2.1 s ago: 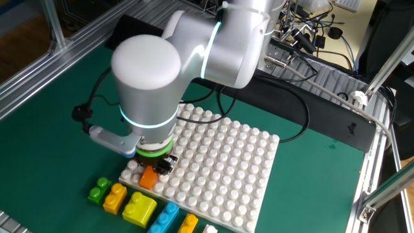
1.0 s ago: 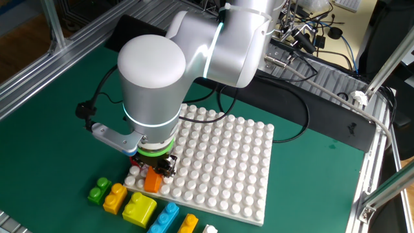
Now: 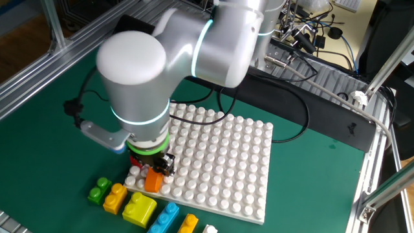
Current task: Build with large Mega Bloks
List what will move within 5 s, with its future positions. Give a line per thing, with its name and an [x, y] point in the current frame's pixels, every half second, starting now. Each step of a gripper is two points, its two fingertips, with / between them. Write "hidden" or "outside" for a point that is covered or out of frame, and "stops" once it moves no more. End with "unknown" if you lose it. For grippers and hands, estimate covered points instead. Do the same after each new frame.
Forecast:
white studded baseplate: [206, 160] [206, 160] [206, 160] [206, 160] [205, 162] [205, 164] [205, 166] stops

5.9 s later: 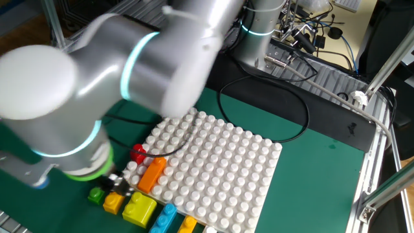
green block: [100, 191] [100, 191] [100, 191] [100, 191] [100, 191] [100, 191] [99, 191] [96, 190] [97, 184] [116, 178] [134, 175]
gripper: [121, 192]/[94, 178] [106, 188]/[79, 177] [104, 189]/[77, 179] [104, 189]/[77, 180] [104, 192]/[78, 182] [108, 194]/[82, 184] [107, 193]/[92, 188] [105, 191]/[96, 187] [105, 184]/[96, 180] [120, 178]/[111, 173] [139, 177]/[130, 171]

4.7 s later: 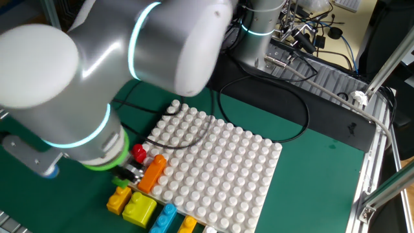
green block: [124, 175] [140, 176] [149, 179] [158, 179] [155, 183] [155, 183] [156, 183] [156, 183] [157, 184] [161, 186] [167, 189]
gripper: [132, 176]/[123, 171] [148, 175]/[139, 170] [159, 180]/[150, 174] [165, 182]/[157, 176] [163, 186]/[154, 180] [164, 185]/[155, 179] [163, 185]/[155, 179] [164, 184]/[155, 179] [164, 185]/[155, 180] [170, 188]/[162, 182] [177, 193]/[168, 188]

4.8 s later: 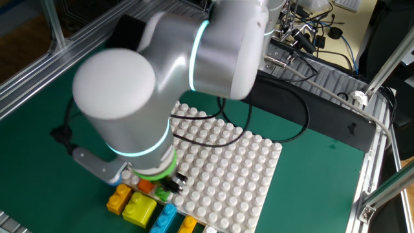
green block: [165, 188] [171, 190] [170, 191] [170, 189] [170, 189] [171, 190] stops
gripper: [174, 191]/[165, 186] [179, 191]/[170, 186] [177, 193]/[168, 188] [177, 190]/[168, 185] [178, 192]/[169, 187] [178, 191]/[170, 187] [179, 191]/[170, 186] [179, 191]/[170, 186] [181, 191]/[169, 184] stops

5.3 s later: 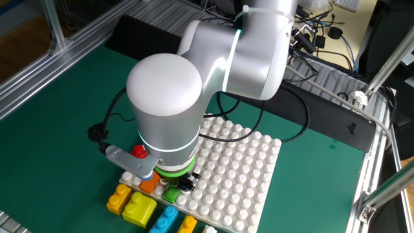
gripper: [183, 189]/[171, 183] [183, 189]/[171, 183] [183, 189]/[171, 183] [183, 189]/[171, 183] [181, 189]/[171, 184] [188, 191]/[164, 178] [187, 190]/[165, 179] [180, 187]/[172, 182] stops

